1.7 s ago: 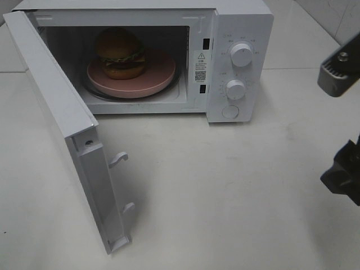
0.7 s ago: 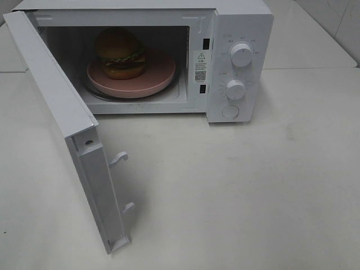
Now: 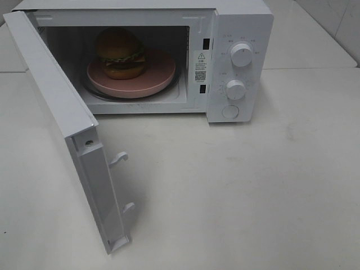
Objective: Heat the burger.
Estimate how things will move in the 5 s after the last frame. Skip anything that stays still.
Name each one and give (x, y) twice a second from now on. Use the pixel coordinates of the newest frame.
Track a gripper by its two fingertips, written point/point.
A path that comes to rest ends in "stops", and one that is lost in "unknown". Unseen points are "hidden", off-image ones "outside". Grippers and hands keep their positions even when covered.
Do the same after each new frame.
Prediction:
white microwave door: (69, 127) (69, 127) (69, 127) (69, 127) (69, 127) (69, 127) (69, 127) (69, 127) (69, 127) (73, 124) (84, 115)

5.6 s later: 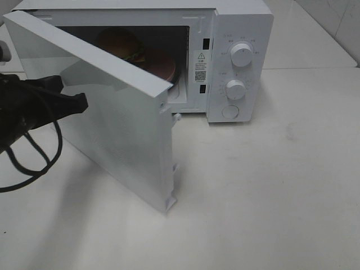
white microwave door: (97, 105) (117, 78) (117, 69) stops
left gripper: (53, 80)/(60, 83) (94, 64)/(102, 64) (125, 57)/(133, 59) (136, 57)/(144, 58) (161, 81)/(168, 83) (149, 99)/(155, 103) (102, 90)/(107, 94) outside outside outside outside

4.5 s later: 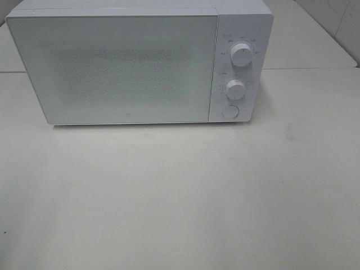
right gripper: outside outside outside outside outside outside outside (347, 61)/(351, 49) (318, 51)/(322, 40) (293, 60)/(299, 52) (270, 82)/(282, 81)

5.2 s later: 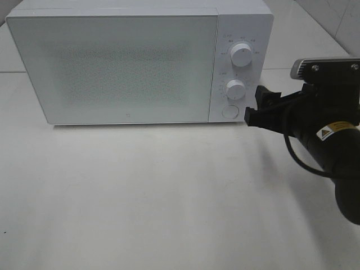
right gripper: (259, 91)/(274, 94) (242, 91)/(266, 93) (225, 92)/(258, 92) (221, 91)/(254, 91) (220, 90)/(251, 90) (226, 89)/(245, 89) (226, 89)/(245, 90) (227, 85)/(244, 94) (231, 81)/(240, 98) (234, 80)/(236, 99) (237, 80)/(233, 99)

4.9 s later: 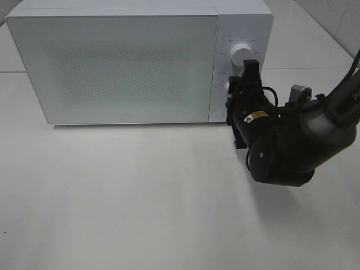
right gripper: (237, 80)/(233, 99) (239, 80)/(231, 99) (238, 80)/(231, 98) (238, 79)/(233, 103) (236, 87)/(235, 110) (227, 111)/(238, 111) (219, 138)/(232, 130) (245, 149)/(257, 139) (313, 147)/(327, 134) outside outside

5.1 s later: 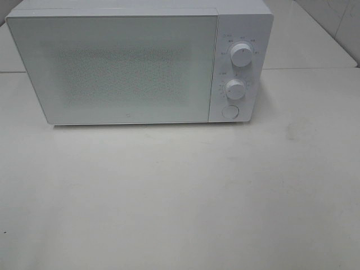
right gripper: outside outside outside outside outside outside (349, 71)/(352, 59) (327, 74)/(330, 62) (306, 67)/(311, 56) (288, 78)/(295, 72) (268, 92)/(279, 90)

